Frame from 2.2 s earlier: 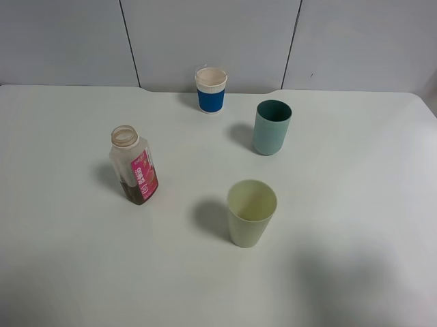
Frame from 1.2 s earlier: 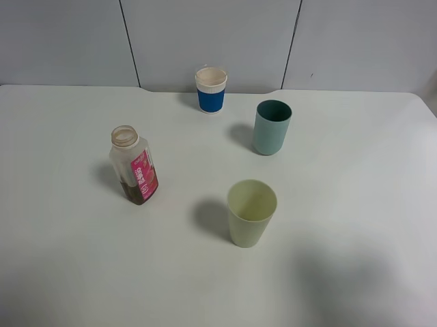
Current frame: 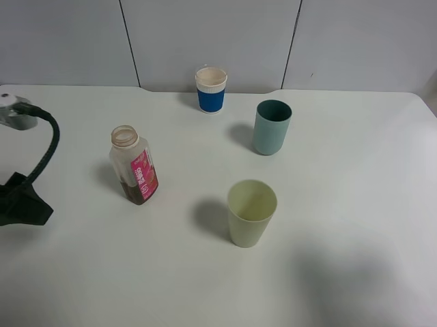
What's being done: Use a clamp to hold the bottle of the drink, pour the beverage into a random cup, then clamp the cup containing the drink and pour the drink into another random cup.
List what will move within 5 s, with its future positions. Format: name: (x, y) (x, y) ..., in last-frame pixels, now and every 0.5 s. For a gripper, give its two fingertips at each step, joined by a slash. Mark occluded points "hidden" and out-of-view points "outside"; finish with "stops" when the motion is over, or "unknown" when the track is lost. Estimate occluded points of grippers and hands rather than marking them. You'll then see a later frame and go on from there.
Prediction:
clear drink bottle with pink label: (134, 168) (134, 168) (134, 168) (134, 168) (134, 168) (134, 168) (134, 168) (135, 167) (127, 156) (120, 130) (122, 96)
black robot gripper: (53, 211)/(3, 178) (101, 220)/(53, 181) (120, 213)/(76, 176) (132, 200)/(91, 169) (150, 194)/(108, 167) (158, 190)/(112, 165) (165, 182)/(121, 161) (155, 180)/(124, 165) (148, 169)/(118, 155) (142, 144)/(111, 131) (144, 112)/(111, 99)

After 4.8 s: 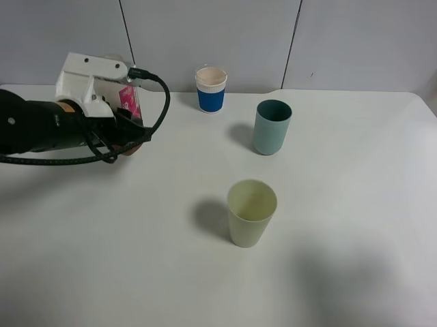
clear drink bottle with pink label: (119, 107) (129, 72) (171, 69) (205, 73) (222, 76) (225, 76) (227, 78) (228, 78) (229, 74) stops
black robot gripper: (141, 122)/(108, 111) (149, 90)/(117, 73) (184, 87)/(157, 65) (214, 92)/(194, 65) (227, 94)/(212, 65) (227, 94)/(216, 63) (226, 95)/(219, 63) (225, 94)/(222, 62) (225, 90)/(224, 58) (226, 88)/(225, 56) (226, 90)/(222, 58)

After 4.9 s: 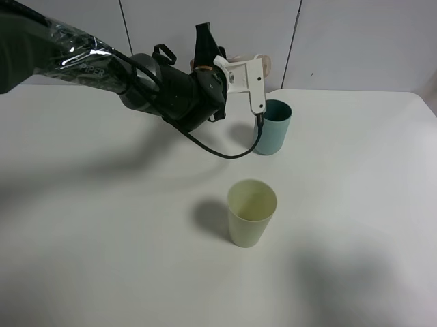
clear drink bottle with pink label: (229, 73) (226, 76) (232, 69) (241, 62) (245, 62) (246, 63) (243, 64) (242, 65) (241, 61) (241, 58) (241, 56)
black robot gripper: (226, 89)/(223, 57) (225, 93)/(218, 61) (231, 86)/(225, 53) (236, 77)/(236, 45) (238, 77)/(241, 46) (238, 76)/(242, 46) (233, 76)/(237, 47) (231, 76)/(236, 48) (231, 73)/(236, 44) (230, 70)/(236, 41) (229, 67)/(236, 39)

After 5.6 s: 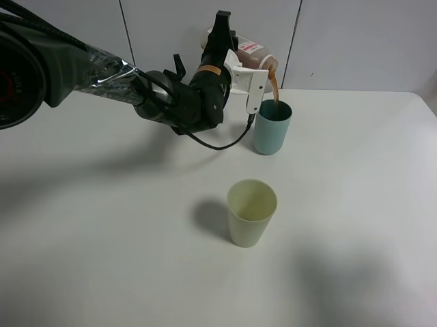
clear drink bottle with pink label: (240, 52) (242, 52) (242, 51) (243, 50) (245, 48) (248, 45) (250, 42) (252, 58) (249, 47) (236, 29) (241, 49)
black robot gripper: (227, 64)/(236, 36) (228, 63)/(238, 35) (228, 62)/(239, 35) (228, 61)/(240, 34) (230, 58)/(243, 31) (232, 54)/(246, 29) (234, 50)/(250, 26) (241, 70)/(248, 41) (246, 63)/(238, 31) (243, 45)/(217, 24) (251, 73)/(221, 54)

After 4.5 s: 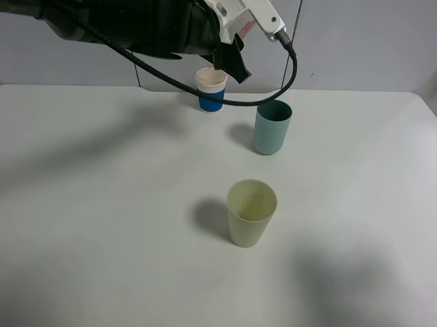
clear drink bottle with pink label: (236, 29) (241, 50) (173, 61) (129, 82) (112, 101) (126, 119) (129, 126) (132, 131) stops
black robot gripper: (243, 44)/(216, 24) (252, 74)/(222, 55) (193, 83)/(162, 69) (150, 100)/(119, 87) (133, 117)/(103, 104) (144, 135)/(116, 118) (146, 140)/(119, 123) (149, 144)/(122, 128) (151, 146)/(123, 130) (145, 152)/(112, 133) (136, 161)/(96, 137)

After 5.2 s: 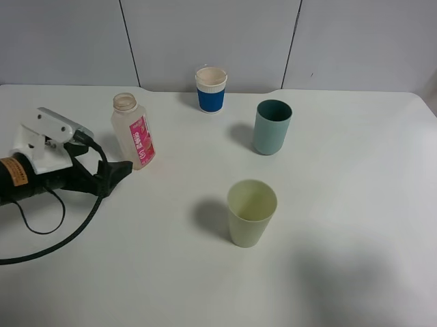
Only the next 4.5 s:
black robot gripper: (132, 165)/(89, 138) (70, 116)/(58, 103) outside outside outside outside outside outside outside outside

